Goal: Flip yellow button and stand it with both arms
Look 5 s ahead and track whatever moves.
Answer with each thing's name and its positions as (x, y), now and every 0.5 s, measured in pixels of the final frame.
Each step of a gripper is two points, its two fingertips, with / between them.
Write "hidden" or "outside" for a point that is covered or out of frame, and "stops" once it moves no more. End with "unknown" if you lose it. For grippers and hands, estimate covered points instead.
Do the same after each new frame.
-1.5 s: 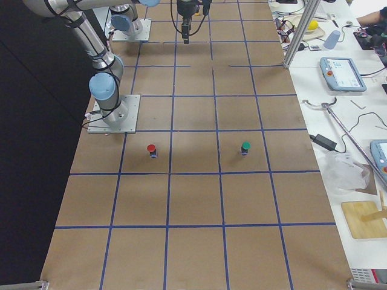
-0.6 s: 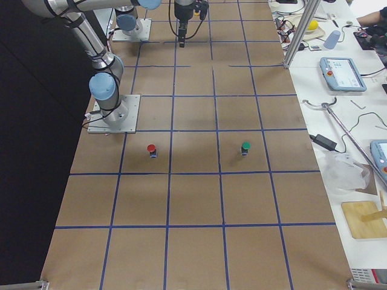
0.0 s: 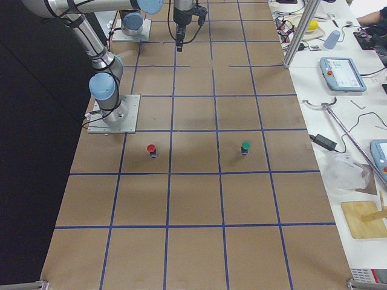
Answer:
yellow push button: hidden hidden hidden hidden hidden hidden (204, 24) (209, 32) hidden hidden hidden
robot's left gripper: outside outside/(199, 5) (202, 5)/(195, 9) (204, 7)/(196, 10) (202, 8)/(197, 9) (200, 9)/(197, 10) (207, 20)/(203, 20) (211, 27)/(207, 26) (214, 25)/(210, 23) (212, 19)/(208, 16) (212, 13)/(207, 10)
robot's right gripper: (182, 39)/(180, 51) (182, 40)/(179, 52) (181, 40)/(178, 52) (181, 41)/(178, 52) (182, 41)/(179, 52) (182, 40)/(179, 52) (184, 39)/(179, 51) (193, 32)/(183, 46) (205, 22)/(192, 36) (218, 18)/(205, 32) (218, 12)/(204, 27)

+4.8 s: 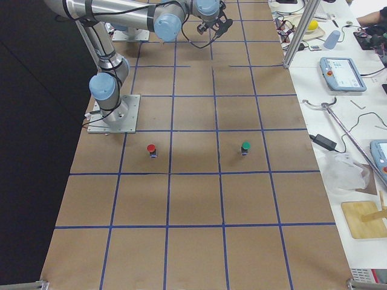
yellow push button: hidden hidden hidden hidden hidden hidden (214, 16) (211, 35) (209, 54) (206, 77) (202, 104)
robot's left gripper: (212, 16)/(207, 12) (213, 15)/(208, 11) (213, 16)/(208, 12) (212, 16)/(207, 12) (212, 16)/(207, 12) (213, 16)/(207, 12) (216, 17)/(203, 5) (221, 17)/(208, 5) (226, 7)/outside outside outside
robot's right gripper: (219, 15)/(206, 30) (216, 8)/(203, 23) (217, 6)/(204, 20) (216, 11)/(205, 22) (214, 12)/(206, 20) (214, 12)/(208, 18) (216, 10)/(210, 16) (217, 21)/(212, 28) (211, 45)/(208, 52) (205, 76)/(203, 82) (199, 107)/(197, 113)

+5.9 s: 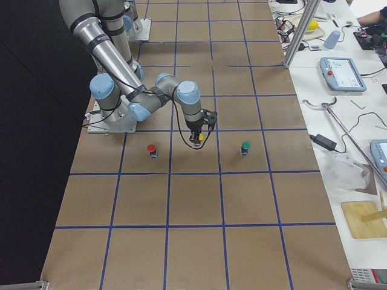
yellow push button: (199, 140) (199, 143) (199, 147) stops
robot's right gripper: (199, 136)/(197, 142) (201, 144)/(199, 151) (200, 145)/(197, 152) (200, 145)/(197, 152) (200, 145)/(198, 152) (200, 139)/(195, 154) (194, 118)/(189, 134) (186, 78)/(181, 93) (186, 48)/(181, 61) (191, 44)/(188, 56) (191, 42)/(189, 54)

